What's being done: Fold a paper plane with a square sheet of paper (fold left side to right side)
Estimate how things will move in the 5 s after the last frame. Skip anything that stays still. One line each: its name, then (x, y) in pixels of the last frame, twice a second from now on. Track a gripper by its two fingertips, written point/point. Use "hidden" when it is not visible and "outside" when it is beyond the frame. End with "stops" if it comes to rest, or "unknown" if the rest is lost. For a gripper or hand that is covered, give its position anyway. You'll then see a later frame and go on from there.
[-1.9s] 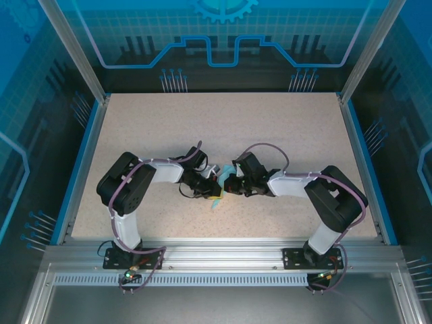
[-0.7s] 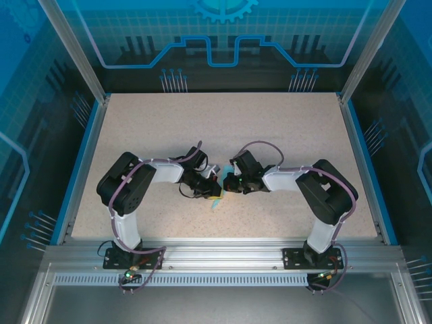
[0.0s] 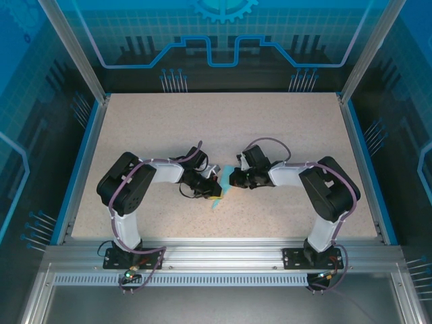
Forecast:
robot's right gripper: (231, 182)/(231, 182) (235, 178)/(235, 178) (242, 171)/(243, 171) (251, 163)/(251, 163) (233, 172)/(233, 172) (227, 184)/(227, 184) stops

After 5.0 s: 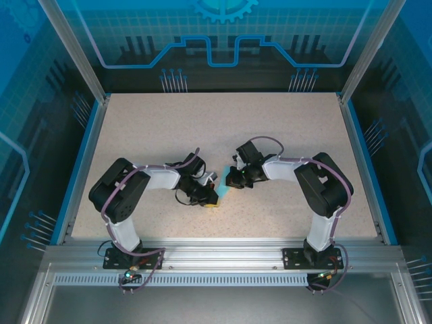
blue folded paper plane: (227, 182) (227, 182) (227, 182) (227, 182) (227, 182) (231, 182) (231, 182) (231, 182) (228, 181) (228, 189) (228, 194)
robot's left gripper: (217, 206)/(218, 206) (215, 208)/(215, 208) (212, 209)/(212, 209) (218, 204)/(218, 204) (216, 207)/(216, 207) (208, 209)/(210, 209) (193, 186)/(205, 184) (189, 186)/(202, 184) (186, 183)/(200, 181) (175, 178)/(191, 175) (174, 181)/(191, 177)
robot's right gripper: (228, 185)/(228, 185) (228, 185)/(229, 186) (229, 186)/(229, 186) (229, 186)/(229, 186) (229, 186)/(229, 186) (229, 183)/(233, 184) (227, 179)/(246, 180) (228, 183)/(240, 184) (229, 180)/(229, 180) (225, 187)/(225, 187) (241, 195)/(247, 195)

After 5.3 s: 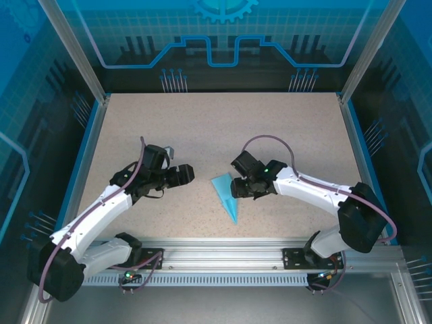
blue folded paper plane: (227, 194) (227, 195) (226, 195) (229, 194) (241, 190) (241, 188) (240, 188) (241, 162) (242, 144) stops
robot's left gripper: (173, 178)/(191, 174) (168, 177)/(188, 172) (162, 182)/(183, 177) (162, 182)/(183, 177) (163, 183)/(184, 178) (164, 185)/(186, 179) (164, 184)/(186, 178) (168, 176)/(189, 172) (170, 175)/(191, 172) (172, 170)/(193, 167) (170, 168)/(191, 165)
robot's right gripper: (236, 191)/(247, 190) (216, 206)/(232, 197) (223, 210)/(236, 202) (231, 205)/(234, 204) (242, 197)/(243, 197) (241, 197)/(244, 197) (241, 199)/(244, 198) (241, 170)/(242, 170) (243, 155)/(244, 155) (241, 156)/(245, 156) (241, 155)/(249, 154)

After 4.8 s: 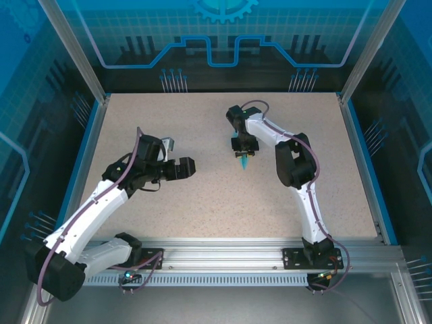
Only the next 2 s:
robot's left gripper: (171, 170)/(193, 167) (165, 166)/(186, 161) (135, 161)/(160, 155) (130, 162)/(156, 160) (138, 156)/(162, 156)
robot's right gripper: (241, 157)/(247, 156) (246, 152)/(258, 151) (267, 157)/(293, 157) (284, 161)/(308, 161) (280, 154)/(303, 152)

